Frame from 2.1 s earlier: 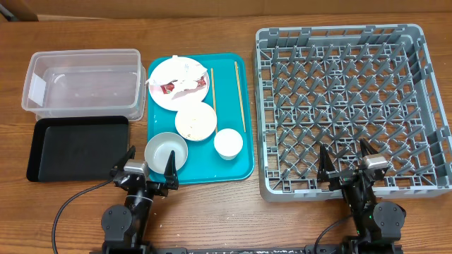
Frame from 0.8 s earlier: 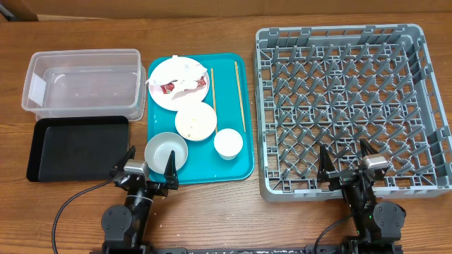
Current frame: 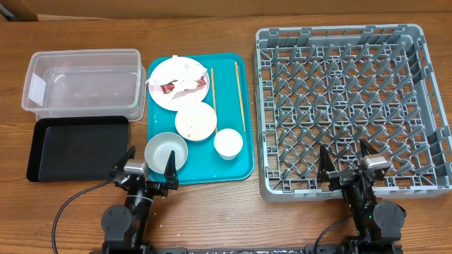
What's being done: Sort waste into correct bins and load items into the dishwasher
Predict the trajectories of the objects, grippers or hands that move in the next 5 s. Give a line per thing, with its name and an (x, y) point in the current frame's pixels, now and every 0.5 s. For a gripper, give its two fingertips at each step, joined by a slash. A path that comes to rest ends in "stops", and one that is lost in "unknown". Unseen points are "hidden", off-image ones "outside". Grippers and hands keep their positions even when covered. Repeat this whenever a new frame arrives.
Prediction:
robot's left gripper: (134, 148)/(171, 151) (134, 148)/(171, 151) (134, 148)/(171, 151) (134, 148)/(171, 151) (134, 148)/(170, 151) (122, 146)/(161, 147) (129, 147)/(167, 149) (123, 125)/(165, 132) (141, 74)/(179, 84) (169, 54)/(199, 70) (179, 64)/(199, 82)
robot's right gripper: (323, 145)/(360, 139) (323, 145)/(361, 138) (324, 143)/(363, 134) (328, 131)/(370, 118) (324, 133)/(366, 118) (323, 134)/(364, 118) (323, 134)/(364, 118) (323, 134)/(364, 118) (322, 136)/(361, 121) (317, 132)/(352, 124) (302, 128)/(330, 121)

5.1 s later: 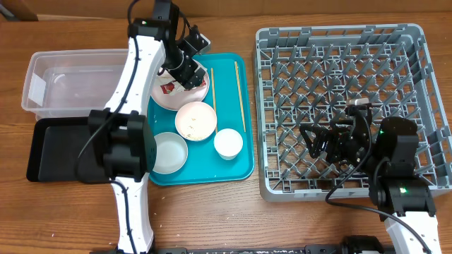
crumpled white napkin: (179, 73) (180, 75) (171, 71) (150, 73) (125, 81) (105, 89) stops
red wrapper: (183, 85) (182, 87) (175, 80) (158, 79) (139, 87) (123, 92) (125, 88) stops
robot's left gripper: (179, 65)/(199, 83) (185, 83)/(194, 91) (186, 85)/(187, 85) (159, 55)/(160, 55) (111, 67)/(111, 66) (82, 81)/(114, 67) (45, 54)/(88, 37) (99, 117)/(140, 109) (165, 151)/(194, 155) (176, 154)/(192, 157) (180, 162)/(185, 163)

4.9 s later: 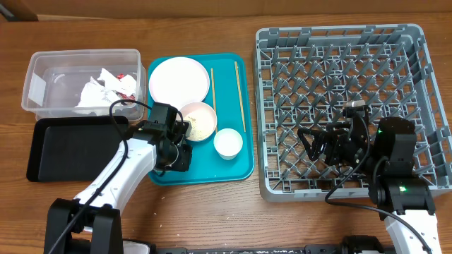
grey bowl: (166, 152) (163, 162) (145, 155) (117, 138) (107, 134) (113, 125) (160, 115) (206, 104) (209, 118) (176, 149) (180, 158)
robot's left gripper: (179, 162)/(185, 163) (183, 168)/(183, 168) (181, 149)/(181, 149) (135, 129)/(135, 129) (113, 124)/(113, 124) (117, 117)/(117, 117) (165, 114)/(165, 114) (214, 108)/(214, 108) (212, 133)/(212, 133) (194, 157)/(194, 157) (187, 158)/(207, 158)

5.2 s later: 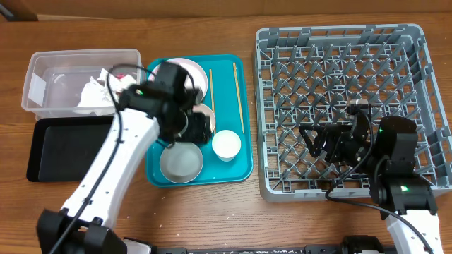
white cup: (226, 145) (226, 145) (226, 145) (226, 145) (226, 145) (230, 145) (229, 128) (224, 110) (221, 98) (222, 95) (223, 94)
robot's left gripper: (187, 133)/(210, 134) (165, 114)/(188, 111) (180, 120)/(206, 123) (205, 129)/(222, 133) (212, 134)/(227, 138) (218, 139)/(218, 140) (217, 127)/(217, 127) (215, 111)/(215, 111) (205, 98)/(205, 98) (206, 90)/(206, 90) (210, 96)/(210, 96)
robot's right gripper: (301, 128)/(325, 126) (271, 121)/(304, 116) (261, 120)/(293, 121) (262, 120)/(293, 121) (263, 120)/(294, 121) (263, 121)/(295, 122) (247, 118)/(276, 114) (228, 117)/(247, 106) (224, 113)/(237, 97) (256, 89)/(260, 70) (249, 96)/(247, 68)

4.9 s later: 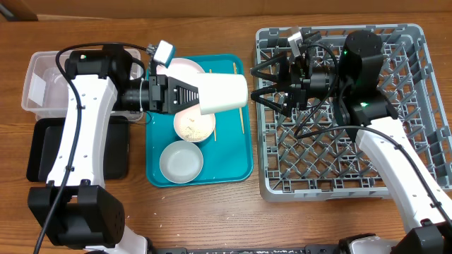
white cup: (222, 93) (225, 96) (227, 98) (226, 98) (224, 98) (252, 107) (286, 119) (298, 152) (292, 167) (286, 176) (282, 176)
robot's left gripper: (208, 94)/(208, 94) (211, 96)/(211, 96) (211, 97)/(211, 97) (211, 97)/(211, 97) (211, 96)/(210, 96) (207, 105)/(211, 106) (178, 107)/(192, 109) (165, 106)/(182, 106) (165, 106)/(182, 106) (164, 107)/(182, 106) (157, 104)/(176, 103)
robot's right gripper: (251, 96)/(251, 70) (243, 105)/(238, 77) (258, 102)/(250, 75) (236, 113)/(229, 90) (227, 109)/(224, 92) (253, 88)/(256, 83) (282, 120)/(301, 125) (292, 153)/(316, 155) (283, 165)/(307, 166) (276, 166)/(307, 167) (248, 123)/(276, 123)

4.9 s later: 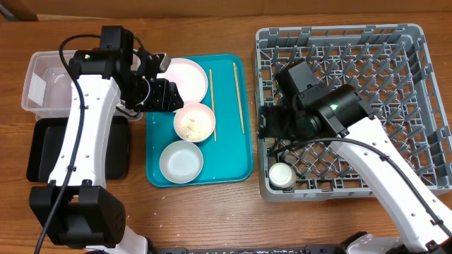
grey bowl: (181, 162) (181, 162) (181, 162) (179, 163) (177, 166) (169, 162) stops
pink bowl: (194, 123) (194, 123) (194, 123) (195, 125) (196, 128) (198, 119) (151, 106) (109, 126) (107, 141) (97, 134) (90, 133)
robot's left gripper: (163, 105)/(181, 104) (113, 90)/(134, 84) (157, 99)/(176, 98) (212, 128)/(226, 132) (214, 135)/(215, 135) (215, 123)/(215, 123) (168, 99)/(168, 99) (128, 118)/(129, 118) (106, 138)/(106, 138) (89, 132)/(89, 132) (81, 130)/(81, 130)
robot's right gripper: (257, 128)/(287, 129) (217, 131)/(240, 130) (246, 119)/(273, 122) (299, 98)/(329, 107) stops

